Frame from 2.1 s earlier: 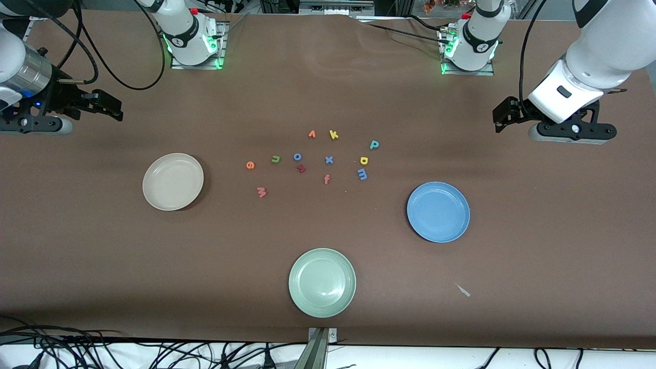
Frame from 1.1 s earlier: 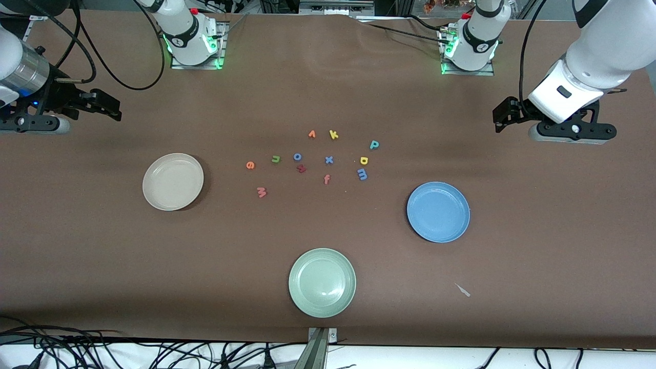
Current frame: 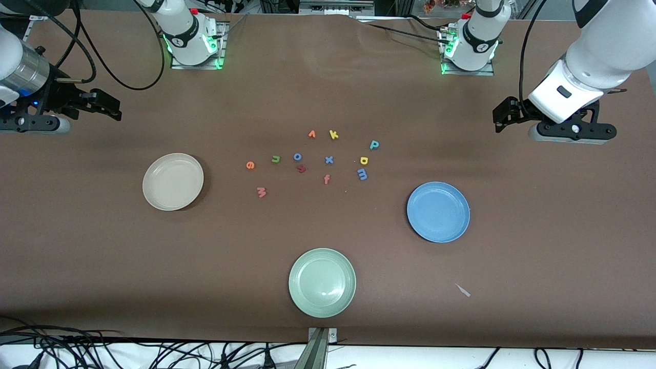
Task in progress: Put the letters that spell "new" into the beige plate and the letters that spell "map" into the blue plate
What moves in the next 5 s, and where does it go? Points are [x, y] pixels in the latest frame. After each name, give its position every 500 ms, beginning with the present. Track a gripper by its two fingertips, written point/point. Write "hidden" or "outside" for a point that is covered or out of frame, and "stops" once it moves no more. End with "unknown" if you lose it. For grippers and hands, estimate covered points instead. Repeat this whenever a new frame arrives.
robot's right gripper: [80, 116]/[119, 117] [80, 116]/[119, 117] [80, 116]/[119, 117] [80, 116]/[119, 117] [80, 116]/[119, 117] [80, 116]/[119, 117] [80, 116]/[119, 117] [81, 116]/[119, 117] [85, 119]/[123, 119] [108, 129]/[146, 127] [162, 154]/[196, 148]

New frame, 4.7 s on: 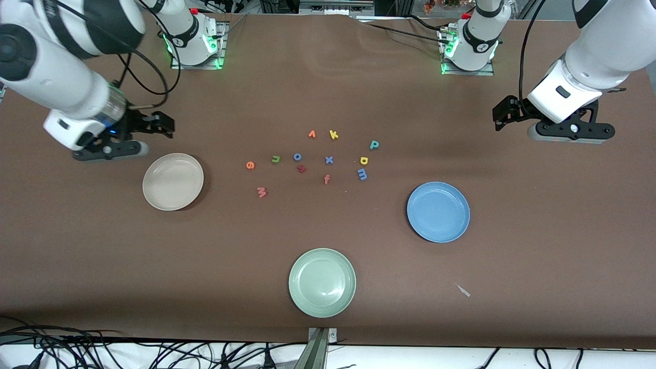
robot's left gripper: [497, 127]/[538, 129] [487, 124]/[526, 127] [447, 153]/[480, 159] [424, 156]/[455, 161] [379, 157]/[408, 157] [362, 168]/[389, 163] [350, 171]/[375, 163] [351, 174]/[376, 167] [350, 176]/[368, 171] [357, 176]/[364, 175] [368, 178]/[375, 177]
robot's right gripper: [132, 139]/[169, 135] [185, 164]/[217, 157] [225, 180]/[253, 170] [242, 189]/[268, 179] [246, 197]/[270, 184] [251, 198]/[269, 188] [255, 197]/[266, 191] [257, 197]/[264, 193] [255, 192]/[263, 189] [223, 185]/[231, 183] [200, 181]/[208, 179]

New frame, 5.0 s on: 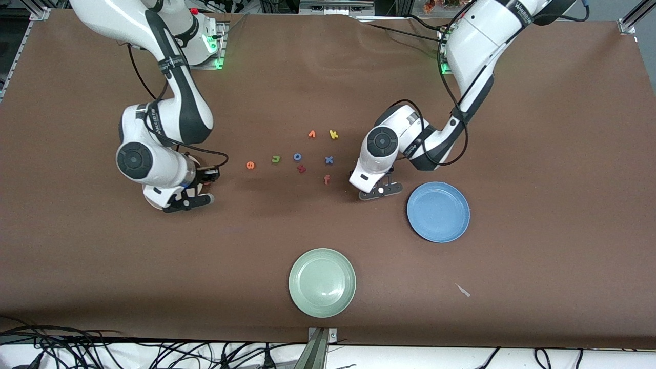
robot's left gripper: [366, 178]/[373, 177] [406, 186]/[414, 186] [441, 203]/[450, 205] [431, 205]/[448, 209] [410, 192]/[438, 197] [383, 169]/[411, 168] [370, 163]/[397, 161] [353, 155]/[379, 152] [352, 157]/[374, 155] stops
robot's right gripper: [203, 181]/[211, 179] [175, 184]/[183, 182] [166, 188]/[188, 184] [177, 178]/[205, 179] [199, 163]/[226, 168] [222, 158]/[247, 162] [235, 163]/[259, 166] [237, 165]/[259, 167] [242, 165]/[257, 167] [245, 167]/[253, 168] [233, 166]/[241, 167]

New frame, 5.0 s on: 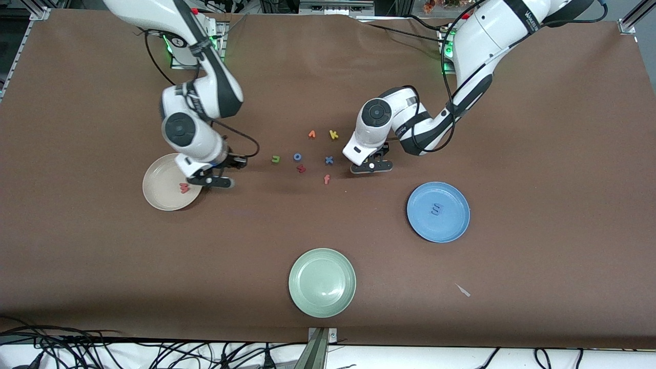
robot's left gripper: [355, 158]/[371, 156] [361, 161]/[368, 160] [380, 166]/[388, 165] [421, 189]/[430, 190] [436, 201]/[444, 203] [423, 198]/[441, 203] [402, 175]/[430, 181] [369, 150]/[396, 153] [359, 136]/[382, 140] [358, 136]/[379, 140] [366, 143]/[383, 147]
robot's right gripper: [230, 166]/[238, 167] [177, 172]/[185, 172] [170, 176]/[191, 176] [210, 160]/[236, 166] [241, 155]/[266, 162] [259, 158]/[283, 166] [264, 158]/[285, 164] [267, 156]/[284, 161] [271, 157]/[283, 161] stops

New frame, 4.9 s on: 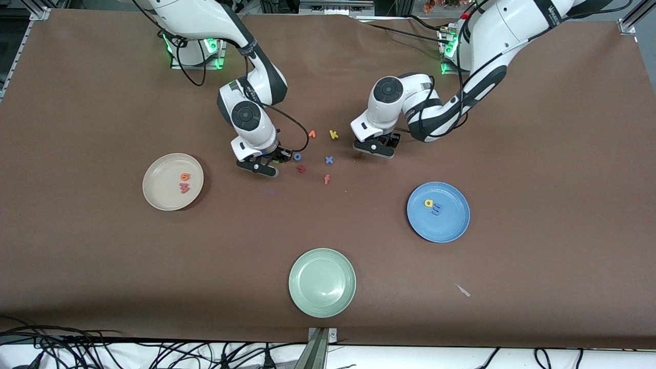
green letter n: [276, 159] hidden hidden hidden [195, 174] stops
robot's left gripper: [364, 142]/[384, 147] [370, 144]/[378, 146] [380, 150]/[387, 151] [405, 172]/[413, 174] [436, 205]/[445, 206] [431, 215]/[443, 218] [426, 198]/[456, 205] [448, 176]/[483, 182] [488, 150]/[526, 155] [521, 132]/[561, 137] [518, 133]/[558, 139]
robot's right gripper: [274, 158]/[281, 160] [261, 159]/[269, 161] [206, 167]/[214, 168] [178, 170]/[189, 170] [164, 166]/[194, 167] [148, 156]/[181, 156] [131, 152]/[166, 151] [98, 137]/[136, 135] [81, 129]/[119, 128] [79, 125]/[117, 124] [69, 124]/[108, 125]

